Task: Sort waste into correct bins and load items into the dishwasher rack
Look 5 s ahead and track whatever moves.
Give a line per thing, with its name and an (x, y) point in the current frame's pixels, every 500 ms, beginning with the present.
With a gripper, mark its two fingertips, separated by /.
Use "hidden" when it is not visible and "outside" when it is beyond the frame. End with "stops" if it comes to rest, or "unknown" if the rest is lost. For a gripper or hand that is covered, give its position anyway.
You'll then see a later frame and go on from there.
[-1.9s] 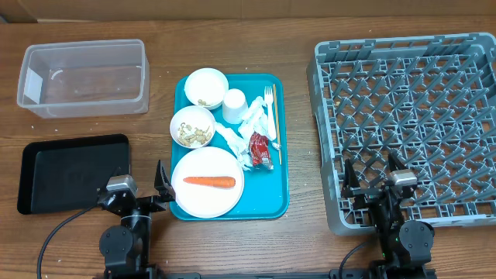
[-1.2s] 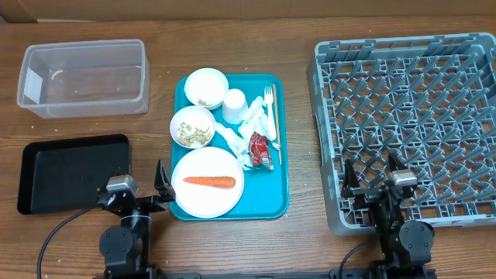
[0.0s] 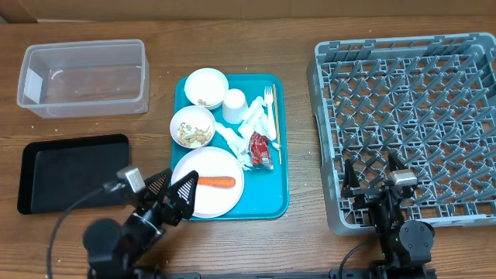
orange carrot: (210, 182) (210, 182) (210, 182) (210, 182) (210, 182) (210, 182) (210, 186) (206, 190) (169, 167) (108, 181) (84, 187)
robot's left gripper: (170, 170)/(195, 171) (182, 142)/(205, 145) (184, 172)/(214, 153) (193, 192)/(211, 156) (206, 202)/(218, 165) (201, 206)/(211, 171) (205, 197)/(209, 182) (203, 195)/(206, 189) (152, 166)/(153, 158) (81, 187)/(79, 173) (78, 200)/(78, 162)

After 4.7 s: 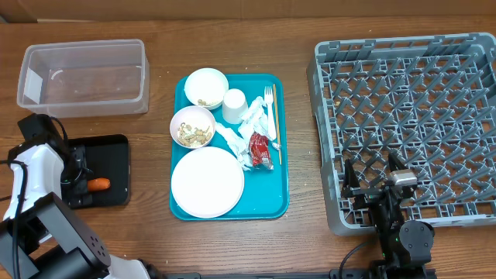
pale pink bowl: (192, 127) (192, 127) (192, 127) (192, 127) (192, 127) (192, 127) (191, 128) (180, 128) (153, 127) (98, 141) (99, 143)
robot's left gripper: (84, 201)/(80, 167) (73, 178)/(80, 136) (163, 135)/(200, 119) (185, 128)/(221, 127) (203, 130)/(221, 134) (204, 132)/(220, 135) (210, 135)/(212, 136) (208, 125)/(208, 126) (170, 118)/(170, 117) (109, 124)/(109, 124) (95, 144)/(95, 144)

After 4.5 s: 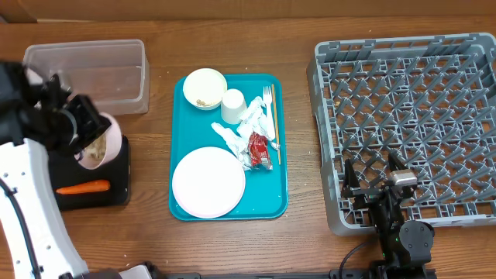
orange carrot: (84, 188) (83, 193) (82, 198) stops
pale pink bowl: (98, 141) (99, 143) (99, 145) (96, 146) (94, 152) (115, 143) (157, 119) (187, 123) (192, 127) stops
robot's left gripper: (109, 124)/(109, 124) (95, 144)/(95, 144) (90, 140)/(90, 140) (78, 144)/(78, 144) (75, 147)/(75, 147) (100, 132)/(100, 132) (181, 116)/(181, 116) (203, 121)/(203, 121) (194, 124)/(210, 124) (177, 90)/(208, 91) (172, 80)/(204, 77)

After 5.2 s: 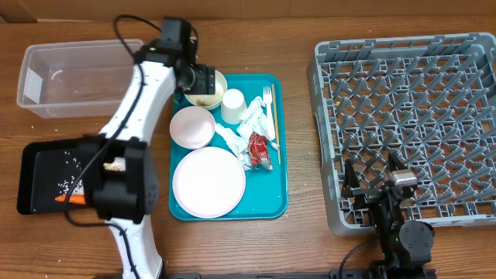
white bowl: (205, 88) (205, 88) (209, 88) (208, 74) (179, 55) (110, 63) (69, 129) (38, 175) (29, 180) (23, 168) (18, 162)
robot's left gripper: (181, 88)/(211, 87) (179, 94)/(204, 95) (189, 95)/(196, 95) (187, 72)/(187, 72) (151, 64)/(151, 64) (77, 76)/(77, 76) (33, 154)/(33, 154) (21, 197)/(22, 197) (21, 196)/(22, 196) (14, 166)/(14, 166) (9, 154)/(9, 154)

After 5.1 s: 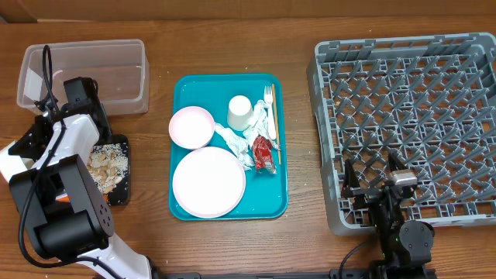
white bowl: (18, 161) (16, 159) (17, 156) hidden hidden hidden (0, 127) (9, 120) (57, 104) (146, 70) (214, 64)
robot's left gripper: (9, 154)/(9, 154) (8, 151)/(8, 151) (9, 149)/(9, 149) (14, 158)/(14, 157) (19, 152)/(19, 152) outside outside outside (27, 119)/(27, 119) (118, 50)/(118, 50) (194, 60)/(194, 60)

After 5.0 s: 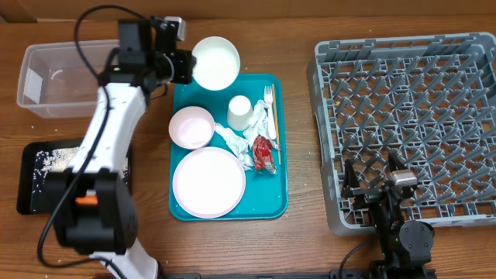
white bowl: (214, 64) (209, 73) (206, 88) stops
robot's left gripper: (194, 60)/(194, 60) (189, 74)/(189, 74) (184, 81)/(193, 80) (170, 70)/(204, 67) (133, 65)/(171, 51) (66, 108)/(97, 75) (49, 115)/(73, 76) stops
robot's right gripper: (347, 160)/(389, 154) (347, 160)/(389, 154) (347, 160)/(389, 154) (347, 160)/(389, 154) (347, 160)/(389, 154) (347, 160)/(389, 154) (324, 178)/(361, 152) (304, 246)/(320, 198) (318, 209)/(347, 163) (301, 99)/(328, 69) (222, 100)/(251, 78)

